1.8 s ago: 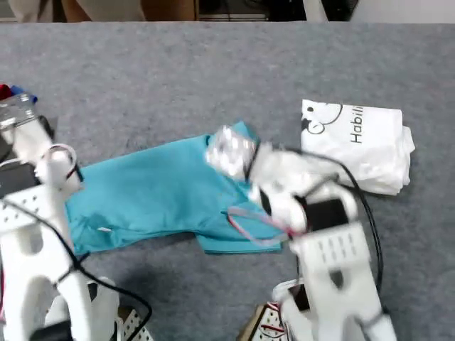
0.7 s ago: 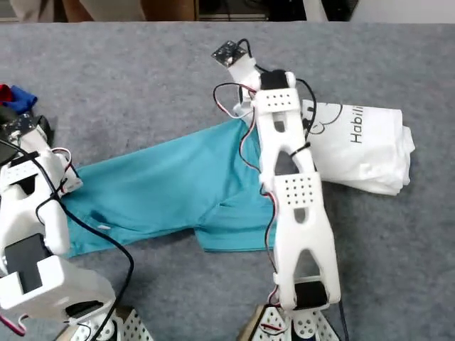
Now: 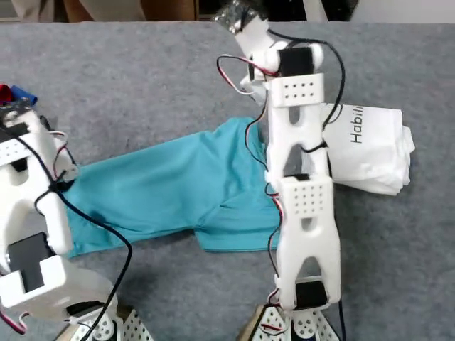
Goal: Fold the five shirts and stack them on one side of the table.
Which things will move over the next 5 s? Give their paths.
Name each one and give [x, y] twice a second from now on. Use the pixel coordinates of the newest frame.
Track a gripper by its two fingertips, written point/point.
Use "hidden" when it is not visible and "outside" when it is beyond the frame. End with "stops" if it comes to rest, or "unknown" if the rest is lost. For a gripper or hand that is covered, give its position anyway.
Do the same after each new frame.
left gripper: [69, 183]/[60, 184] [98, 219]/[85, 223] [92, 232]/[87, 234] [74, 222]/[65, 225] [68, 205]/[58, 207] [74, 186]/[66, 189] stops
right gripper: [251, 109]/[260, 106] [245, 131]/[259, 129] [248, 141]/[255, 139] [249, 131]/[256, 129] [246, 135]/[254, 132] [238, 169]/[248, 166] [231, 197]/[240, 194] [227, 213]/[236, 211] [220, 231]/[229, 228] [218, 233]/[226, 230] [227, 224]/[237, 221]

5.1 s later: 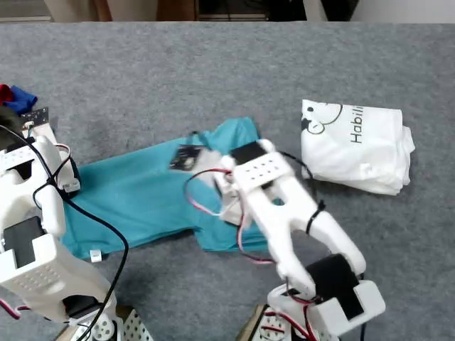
left gripper: [72, 186]/[66, 188] [72, 186]/[66, 188] [70, 183]/[63, 186] [66, 178]/[57, 182] [64, 183]/[57, 186] [57, 179]/[48, 183] [63, 195]/[52, 199] [65, 197]/[57, 200] [65, 197]/[57, 200] [62, 197]/[55, 201] [59, 198]/[52, 202]
right gripper: [229, 222]/[240, 218] [245, 231]/[252, 227] [238, 204]/[248, 199] [226, 138]/[238, 134] [242, 126]/[249, 123] [243, 116]/[255, 112] [237, 162]/[249, 158] [233, 234]/[244, 253] [226, 238]/[233, 252] [224, 246]/[228, 251] [226, 245]/[229, 248]

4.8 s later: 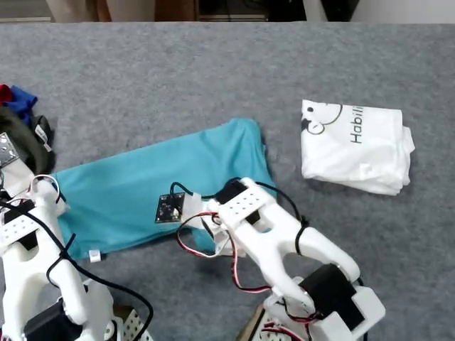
teal shirt: [173, 192] [172, 193] [168, 192] [164, 190] [159, 188] stops
right gripper: [224, 247]/[227, 249] [229, 243]/[232, 245] [224, 224]/[227, 226] [216, 202]/[220, 203] [208, 179]/[213, 181] [207, 182]/[211, 184] [206, 191]/[211, 193] [193, 176]/[198, 180] [187, 159]/[194, 166] [187, 166]/[194, 174] [188, 179]/[194, 187]

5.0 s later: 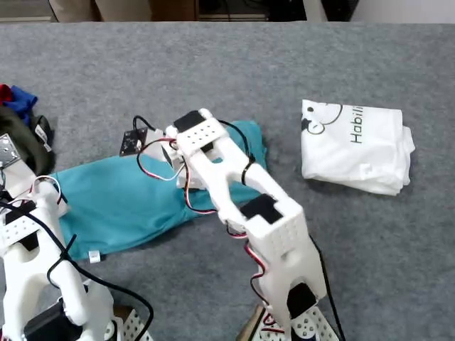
teal shirt: [158, 188] [158, 188] [158, 188] [158, 188] [156, 188] [144, 191] [137, 193] [154, 189] [176, 184] [186, 181] [188, 181]
left gripper: [60, 199]/[53, 202] [61, 199]/[53, 202] [64, 201]/[45, 212] [77, 214]/[51, 226] [76, 222]/[55, 228] [55, 230]/[47, 231] [41, 216]/[37, 218] [90, 191]/[85, 193] [167, 170]/[162, 169] [206, 162]/[200, 162] [222, 156]/[210, 155]
right gripper: [188, 180]/[194, 188] [188, 155]/[196, 163] [221, 143]/[231, 150] [230, 151]/[239, 157] [231, 155]/[240, 161] [242, 144]/[254, 146] [248, 135]/[259, 132] [269, 130]/[280, 126] [280, 126]/[291, 123] [286, 122]/[297, 119] [287, 122]/[297, 119]

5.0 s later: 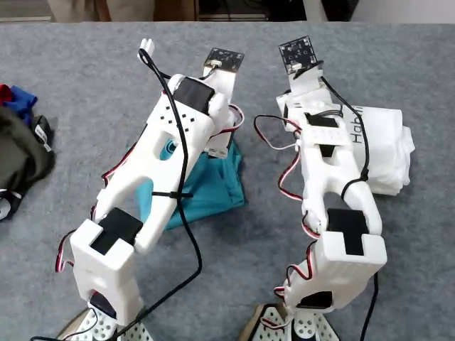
left gripper: [222, 156]/[210, 155] [208, 139]/[193, 136] [106, 140]/[91, 142] [67, 166]/[54, 170] [74, 175]/[63, 179] [77, 173]/[69, 176] [80, 172]/[72, 175] stops
right gripper: [287, 122]/[297, 119] [287, 122]/[297, 119] [254, 131]/[266, 126] [210, 152]/[223, 145] [203, 148]/[214, 143] [213, 131]/[220, 127] [217, 141]/[223, 138] [220, 162]/[226, 160] [232, 178]/[238, 176] [244, 193]/[249, 191] [239, 200]/[244, 197]

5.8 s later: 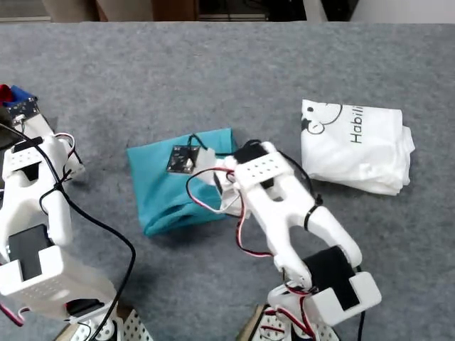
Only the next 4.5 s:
left gripper: [77, 170]/[70, 174] [77, 170]/[70, 174] [77, 170]/[70, 174] [77, 170]/[70, 174] [76, 172]/[68, 175] [122, 162]/[110, 162] [142, 160]/[132, 160] [147, 163]/[139, 163] [128, 169]/[119, 170] [108, 176]/[99, 177]
right gripper: [232, 210]/[237, 207] [227, 207]/[246, 202] [229, 193]/[245, 193] [219, 209]/[230, 207] [228, 183]/[239, 182] [239, 195]/[248, 193] [242, 191]/[253, 191] [244, 184]/[257, 185] [246, 188]/[261, 189] [249, 193]/[264, 193]

